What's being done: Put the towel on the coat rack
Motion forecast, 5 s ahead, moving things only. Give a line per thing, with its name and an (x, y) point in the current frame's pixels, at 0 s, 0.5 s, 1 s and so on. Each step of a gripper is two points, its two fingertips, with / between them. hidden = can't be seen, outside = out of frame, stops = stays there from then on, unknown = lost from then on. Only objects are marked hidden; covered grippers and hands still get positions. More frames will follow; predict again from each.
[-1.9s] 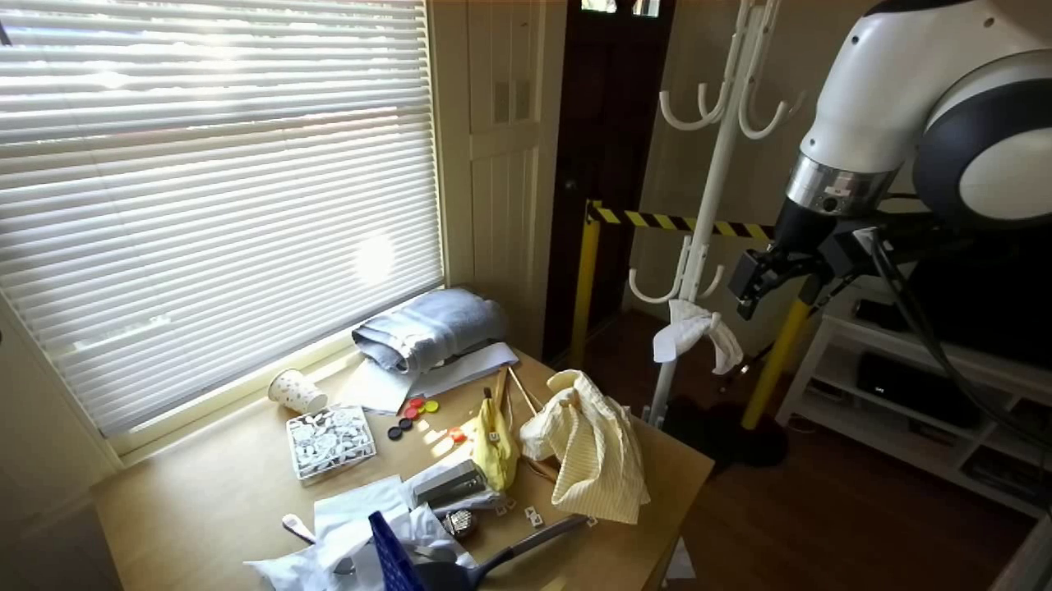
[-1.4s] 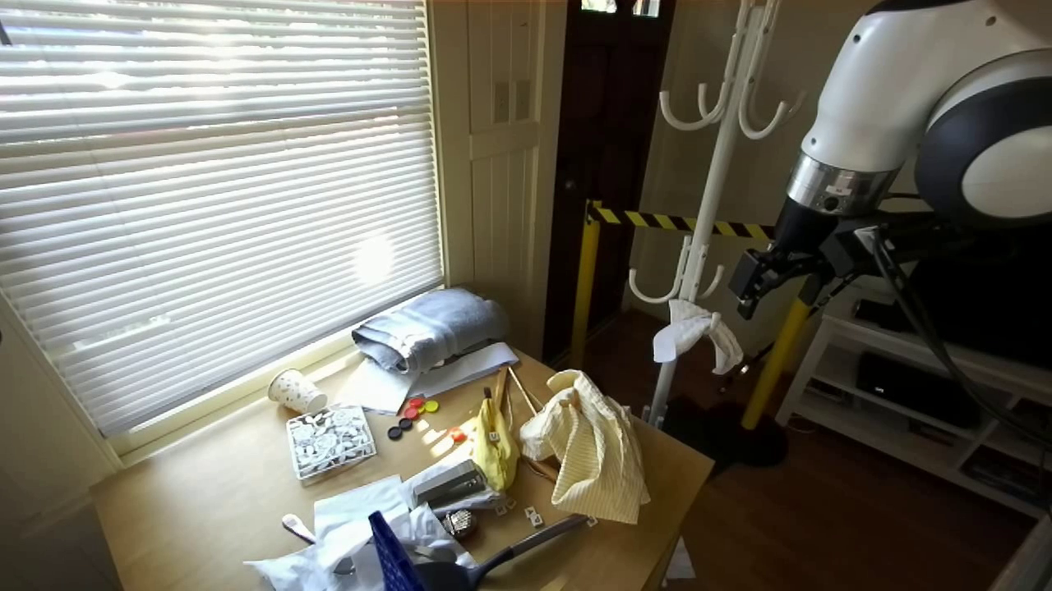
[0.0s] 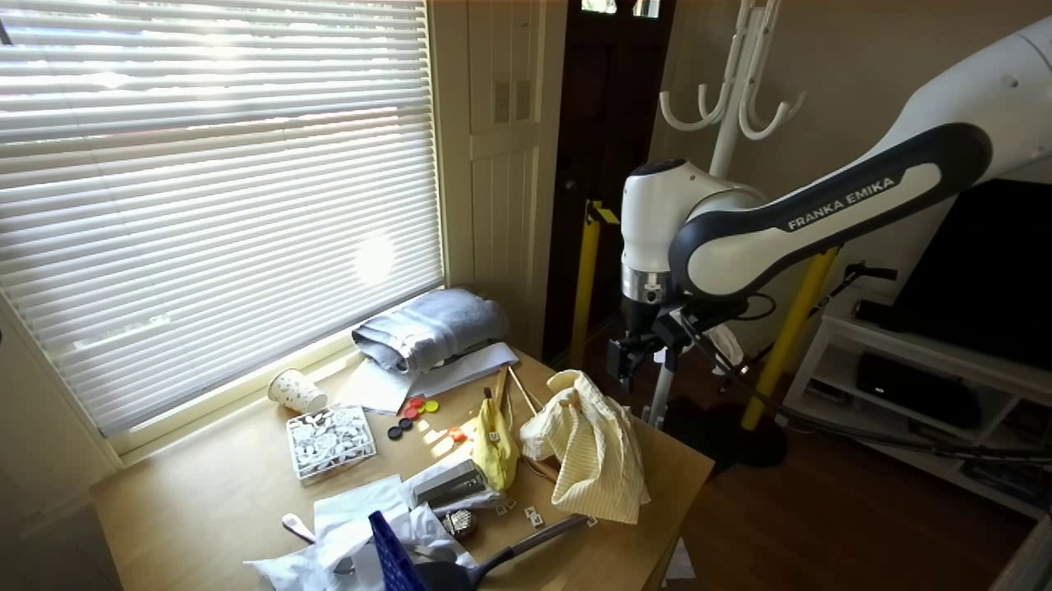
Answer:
yellow checkered cloth: (587, 443) (587, 443) (587, 443) (587, 443) (587, 443) (587, 443) (587, 442) (587, 441) (585, 437) (582, 423) (585, 417)
gripper: (669, 368)/(629, 388) (663, 379)/(623, 399) (643, 423)/(600, 439) (634, 452)/(588, 463) (630, 454)/(584, 463) (624, 459)/(582, 469) (612, 466)/(591, 471) (599, 464)/(599, 464) (590, 431)/(589, 431) (591, 381)/(590, 381) (615, 377)/(615, 376)

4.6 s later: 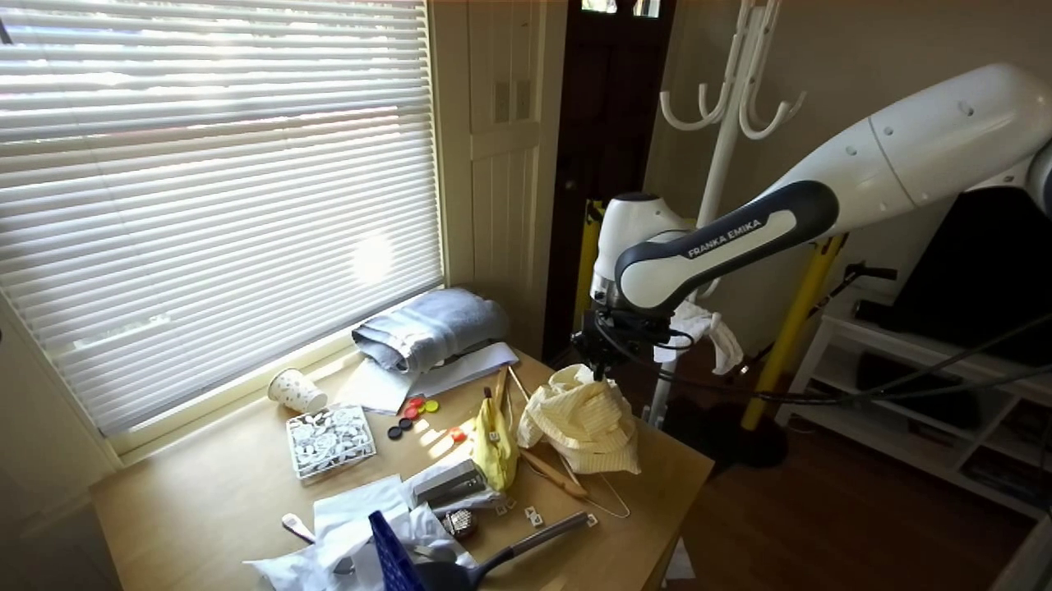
yellow checkered cloth: (582, 420) (587, 414) (607, 371) (644, 346) (648, 323) (654, 276) (640, 251) (627, 244) (628, 207) (628, 207) (649, 207)
gripper: (599, 377)/(598, 377) (615, 373)/(615, 373) (648, 282)/(648, 282) (675, 239)/(675, 239) (671, 223)/(670, 222) (681, 151)/(680, 151) (662, 136)/(662, 136) (651, 119)/(651, 118) (656, 85)/(655, 85) (657, 88)/(657, 88) (680, 82)/(680, 81)

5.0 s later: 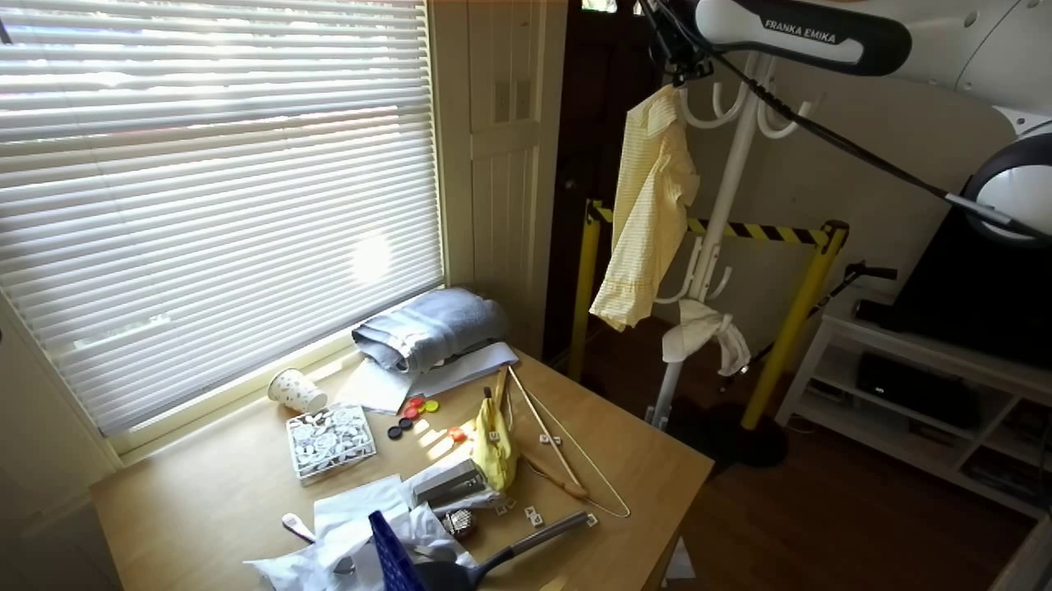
yellow checkered cloth: (649, 207) (649, 207) (657, 201) (645, 205) (624, 224) (623, 232) (622, 239) (629, 233) (636, 227) (643, 221) (651, 215)
white coat rack: (717, 220) (704, 222) (703, 221) (696, 222) (688, 225) stops
small white cloth: (703, 335) (694, 335) (694, 335) (688, 336) stops
gripper: (680, 82)/(680, 81) (697, 83)/(697, 83) (689, 68)/(689, 67) (655, 85)/(655, 85) (668, 134)/(667, 134) (671, 179)/(670, 179) (695, 218)/(695, 218) (714, 241)/(714, 241) (703, 252)/(703, 253) (681, 277)/(680, 277) (682, 294)/(681, 294)

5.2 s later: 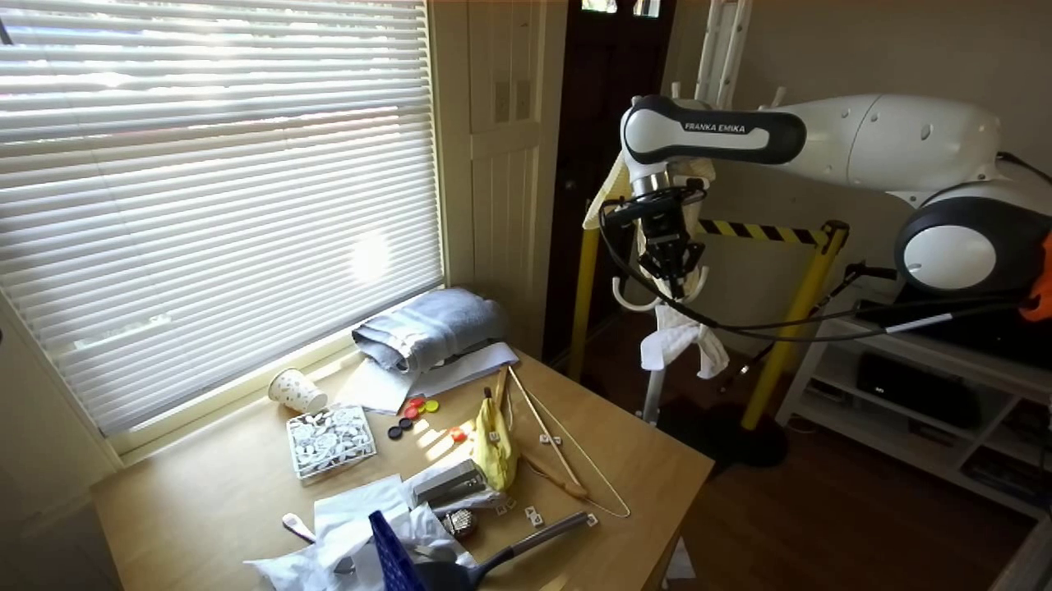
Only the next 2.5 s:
yellow checkered cloth: (654, 213) (660, 212) (665, 211) (669, 208) stops
gripper: (681, 298)/(680, 298) (680, 299)/(680, 299) (685, 295)/(685, 295) (691, 294)/(689, 294) (707, 299)/(683, 303) (705, 291)/(661, 302)

